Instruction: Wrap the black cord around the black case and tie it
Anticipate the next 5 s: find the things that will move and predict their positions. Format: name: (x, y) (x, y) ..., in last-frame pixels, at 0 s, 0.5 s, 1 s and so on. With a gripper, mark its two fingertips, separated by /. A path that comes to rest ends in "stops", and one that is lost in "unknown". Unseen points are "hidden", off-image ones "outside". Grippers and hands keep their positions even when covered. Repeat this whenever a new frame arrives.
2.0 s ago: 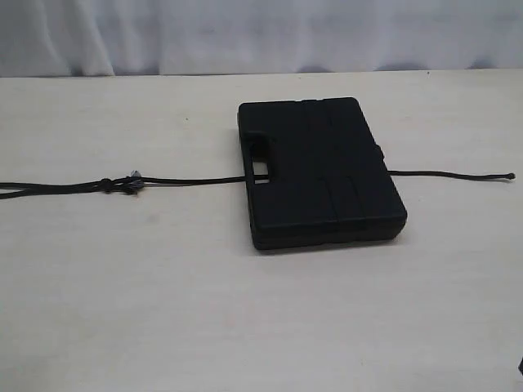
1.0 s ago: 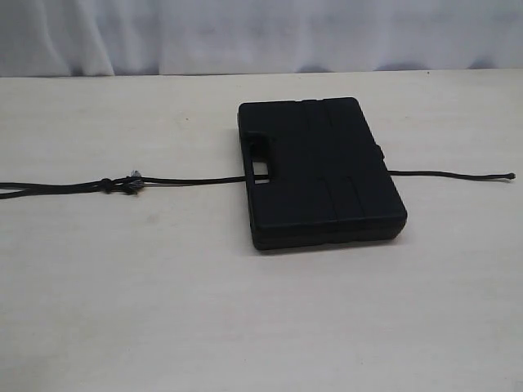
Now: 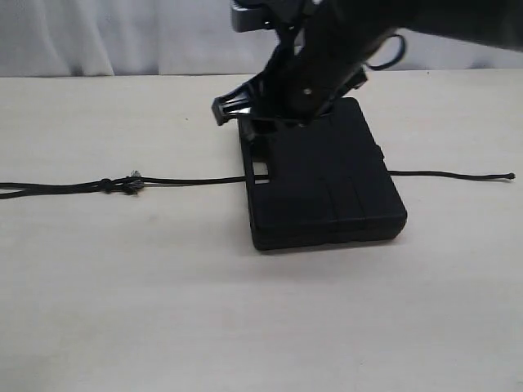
black case: (320, 173) (320, 173) (320, 173) (320, 172) (319, 163) (316, 153) (295, 139) (280, 136) (294, 147) (310, 144) (325, 141)
black cord: (212, 181) (212, 181) (212, 181) (211, 181) (205, 182) (202, 183) (200, 183) (201, 182) (203, 181) (205, 179) (207, 177)
robot's right gripper: (246, 135)/(284, 125) (226, 172)/(260, 164) (232, 175)/(262, 167) (241, 182)/(254, 178) (245, 162)/(256, 160) (256, 129)/(271, 126) (239, 94)/(255, 98) (251, 83)/(262, 93) (277, 91)/(288, 100) (314, 84)/(329, 88) (322, 84)/(337, 86)

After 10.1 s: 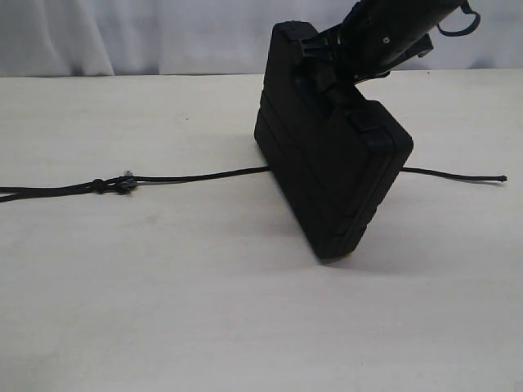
black cord: (208, 176) (208, 176) (208, 176) (208, 176) (208, 176) (208, 176) (208, 176) (210, 179) (221, 189) (235, 198) (235, 198)
robot's left gripper: outside outside outside (26, 161)/(27, 162) (54, 162)/(74, 202) (72, 170)/(93, 200) (87, 171)/(90, 211) (111, 194)/(114, 201) (172, 176)/(179, 172) (155, 180)/(171, 189) (150, 159)/(172, 179)

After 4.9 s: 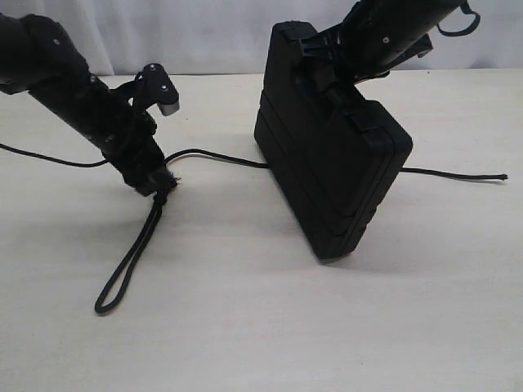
black cord: (235, 198) (235, 198) (265, 194) (283, 192) (284, 193) (284, 194) (289, 176) (294, 159) (297, 140) (296, 127) (297, 127)
robot's left gripper: (160, 163)/(170, 189) (141, 207)/(171, 211) (169, 206)/(175, 206) (196, 189)/(219, 180) (199, 152)/(200, 184) (215, 165)/(195, 193) (209, 180)/(207, 185) (205, 144)/(206, 150) (187, 100)/(190, 105) (174, 72)/(178, 76) (180, 83)/(185, 87)

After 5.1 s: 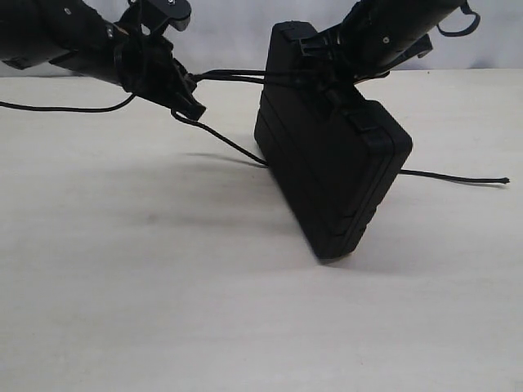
black cord: (297, 127) (295, 125) (286, 125) (281, 124) (287, 129) (302, 133) (329, 135) (359, 143) (364, 144) (365, 144) (358, 149)
robot's left gripper: (190, 85)/(195, 88) (182, 79)/(187, 83) (158, 80)/(163, 84) (140, 81)/(145, 84) (159, 79)/(163, 84) (193, 76)/(198, 81) (230, 89)/(234, 94) (284, 103)/(289, 109) (251, 83)/(275, 125) (274, 123)/(280, 135) (302, 112)/(303, 113)

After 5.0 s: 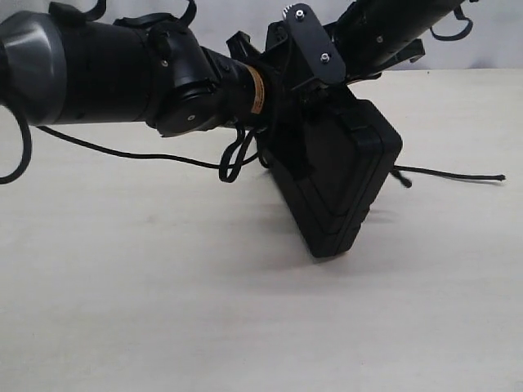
black case: (323, 140) (323, 140) (323, 140) (323, 140) (322, 141) (320, 142) (308, 143) (287, 153) (280, 167) (272, 183) (261, 206)
black cord: (358, 149) (359, 149) (355, 154) (353, 156) (352, 156) (352, 157) (346, 155) (334, 157) (330, 163) (324, 173) (315, 188)
robot's left gripper: (302, 112)/(303, 113) (284, 105)/(298, 133) (291, 115)/(292, 116) (301, 108)/(305, 116) (248, 117)/(257, 131) (241, 58)/(241, 58) (128, 41)/(128, 41) (125, 44)/(125, 44) (124, 48)/(124, 48) (121, 54)/(121, 54) (137, 101)/(137, 101)
robot's right gripper: (310, 83)/(328, 83) (310, 83)/(327, 83) (310, 83)/(327, 83) (310, 83)/(327, 83) (310, 83)/(327, 83) (310, 84)/(327, 84) (288, 91)/(305, 91) (210, 125)/(228, 126) (206, 200)/(217, 198) (169, 164)/(208, 158) (293, 134)/(330, 128)

